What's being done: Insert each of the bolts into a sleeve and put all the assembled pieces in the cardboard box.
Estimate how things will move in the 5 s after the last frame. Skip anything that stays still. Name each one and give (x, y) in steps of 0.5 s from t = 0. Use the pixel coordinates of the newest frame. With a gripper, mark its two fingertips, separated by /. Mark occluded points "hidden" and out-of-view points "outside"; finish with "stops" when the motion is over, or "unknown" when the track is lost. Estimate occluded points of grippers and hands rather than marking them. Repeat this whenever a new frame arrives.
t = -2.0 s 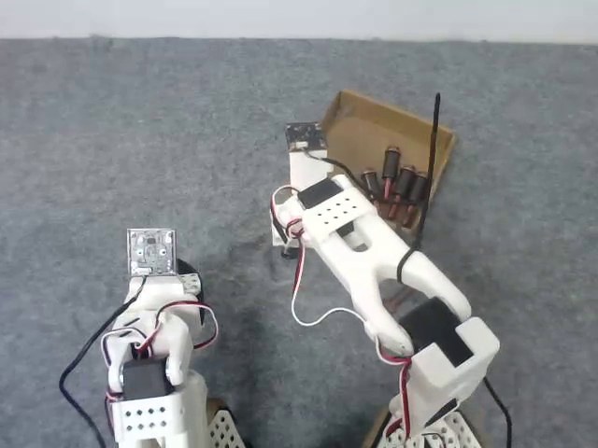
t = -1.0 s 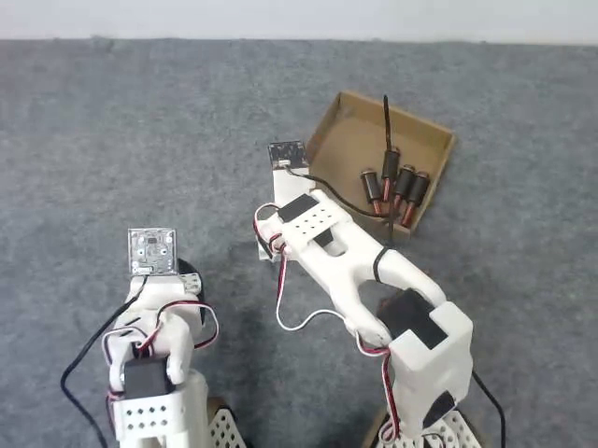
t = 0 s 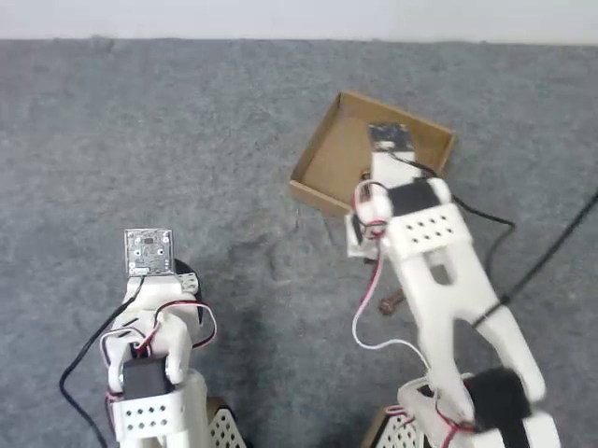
copper bolt: (404, 292) (404, 292) (404, 292) (404, 292) (404, 292) (404, 292) (404, 292) (404, 292) (404, 292) (389, 291) (351, 290)
left gripper: (167, 261)/(174, 259) (166, 261)/(173, 259) (163, 249)/(170, 247) (167, 225)/(176, 222) (206, 214)/(219, 214) (299, 254)/(320, 259) (360, 290)/(381, 301) (377, 291)/(398, 306) (387, 292)/(403, 308) (380, 285)/(386, 301) (340, 278)/(347, 296)
right gripper: (363, 242)/(381, 242) (434, 263)/(451, 267) (484, 277)/(500, 286) (486, 274)/(502, 284) (486, 274)/(502, 283) (486, 274)/(502, 283) (484, 274)/(501, 282) (481, 274)/(498, 281) (487, 276)/(503, 285) stops

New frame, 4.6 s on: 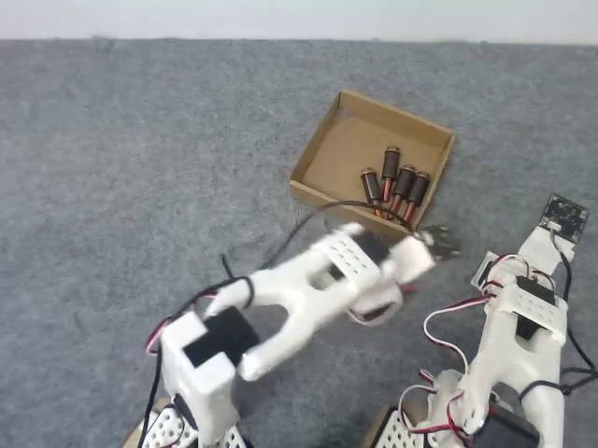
copper bolt: (385, 291) (343, 289) (318, 288) (318, 288) (318, 288) (318, 288) (317, 274) (324, 270) (329, 268) (339, 266) (344, 266)
left gripper: (377, 284)/(382, 299) (331, 277)/(338, 296) (300, 278)/(312, 296) (293, 290)/(314, 300) (290, 296)/(311, 300) (298, 285)/(319, 286) (292, 264)/(313, 262) (303, 259)/(322, 258) (308, 259)/(328, 257) (312, 263)/(333, 261) (315, 263)/(337, 261)

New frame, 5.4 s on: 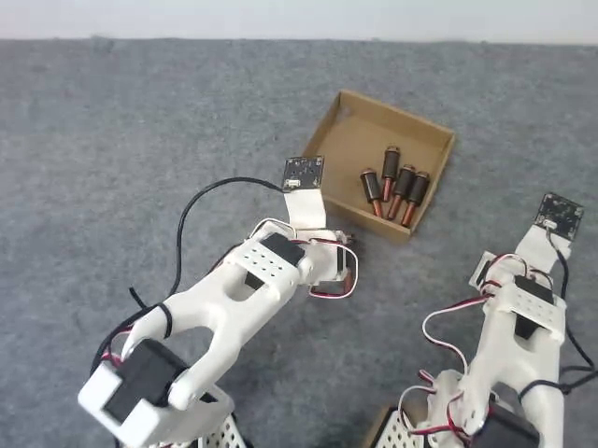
black sleeve: hidden hidden hidden hidden hidden hidden hidden hidden (495, 191) (453, 154) (381, 119)
copper bolt: (349, 265) (348, 265) (342, 265) (332, 265) (332, 265) (322, 262) (298, 253) (274, 244) (232, 248) (198, 254) (189, 256)
left gripper: (320, 260)/(341, 260) (327, 259)/(352, 259) (327, 258)/(351, 258) (326, 258)/(339, 258) (326, 259)/(338, 259) (316, 255)/(329, 255) (292, 247)/(305, 245) (268, 239)/(281, 236) (224, 242)/(236, 237) (187, 249)/(199, 243) (178, 251)/(190, 245)
right gripper: (488, 277)/(504, 286) (487, 276)/(503, 285) (487, 276)/(503, 285) (487, 276)/(503, 285) (487, 276)/(503, 285) (487, 276)/(503, 284) (487, 274)/(503, 282) (487, 272)/(503, 281) (486, 224)/(503, 229) (443, 154)/(462, 155) (372, 119)/(391, 118)

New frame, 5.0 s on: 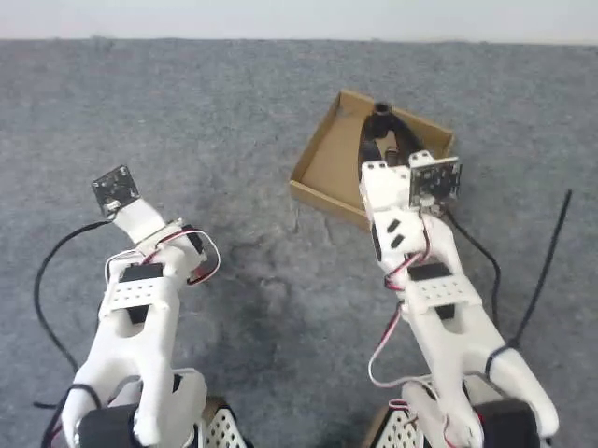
black sleeve: (381, 119) (365, 107) (294, 200) (287, 227) (280, 236) stops
copper bolt: (189, 256) (188, 254) (181, 242) (179, 233) (177, 192) (220, 159) (255, 158) (270, 171) (269, 178) (268, 185) (267, 193)
left gripper: (178, 251)/(190, 245) (178, 249)/(189, 243) (170, 233)/(181, 227) (167, 225)/(179, 218) (166, 183)/(178, 178) (211, 151)/(224, 147) (247, 151)/(261, 148) (262, 167)/(276, 165) (260, 173)/(275, 172) (259, 179)/(273, 179) (257, 188)/(272, 188)
right gripper: (372, 119)/(391, 118) (356, 109)/(376, 106) (285, 203)/(304, 196) (278, 232)/(297, 222) (271, 240)/(291, 231) (270, 241)/(290, 232) stops

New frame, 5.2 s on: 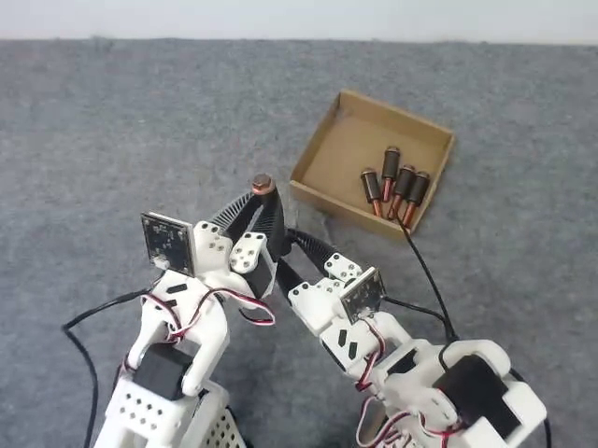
black sleeve: (280, 240) (280, 240) (281, 239) (281, 239) (283, 238) (284, 238) (284, 238) (289, 236) (314, 209) (344, 176) (374, 144)
copper bolt: (266, 197) (265, 194) (272, 215) (275, 229) (282, 235) (284, 236) (284, 236) (289, 235) (314, 209) (344, 178) (374, 146)
left gripper: (256, 192)/(272, 192) (255, 189)/(271, 189) (261, 210)/(277, 209) (263, 223)/(281, 222) (269, 228)/(298, 230) (269, 229)/(303, 232) (263, 223)/(298, 227) (192, 211)/(204, 212) (171, 222)/(178, 222) (167, 240)/(174, 238) (163, 257)/(170, 255)
right gripper: (271, 243)/(290, 233) (271, 243)/(290, 233) (272, 242)/(290, 233) (272, 242)/(291, 233) (274, 241)/(294, 232) (275, 241)/(294, 231) (275, 241)/(294, 231) (279, 238)/(299, 228) (304, 210)/(324, 203) (334, 176)/(354, 171) (364, 142)/(384, 140)

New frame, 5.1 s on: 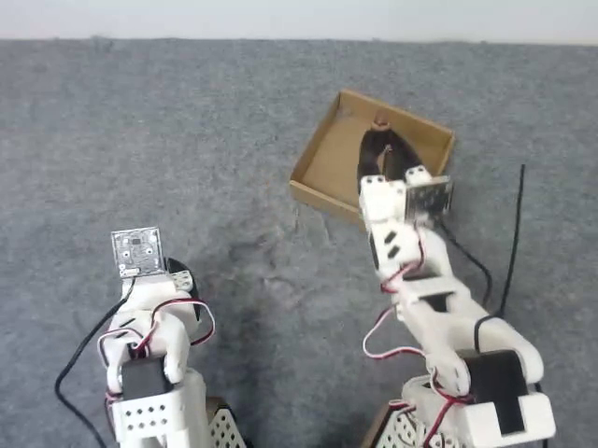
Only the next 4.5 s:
black sleeve: (380, 137) (381, 141) (389, 147) hidden hidden (426, 155) stops
copper bolt: (380, 140) (381, 146) (389, 153) hidden hidden (427, 161) stops
left gripper: (162, 260)/(169, 259) (162, 260)/(169, 259) (162, 260)/(169, 259) (162, 260)/(169, 259) (162, 260)/(169, 259) (162, 260)/(169, 259) (162, 260)/(169, 259) (163, 263)/(171, 261) (162, 272)/(169, 270) (165, 286)/(173, 284)
right gripper: (370, 135)/(390, 133) (371, 142)/(391, 140) (380, 152)/(399, 150) (395, 164)/(417, 162) (428, 169)/(450, 169) (455, 176)/(475, 179) (461, 180)/(472, 182) (452, 215)/(462, 217) (422, 283)/(431, 283) (415, 306)/(423, 306)

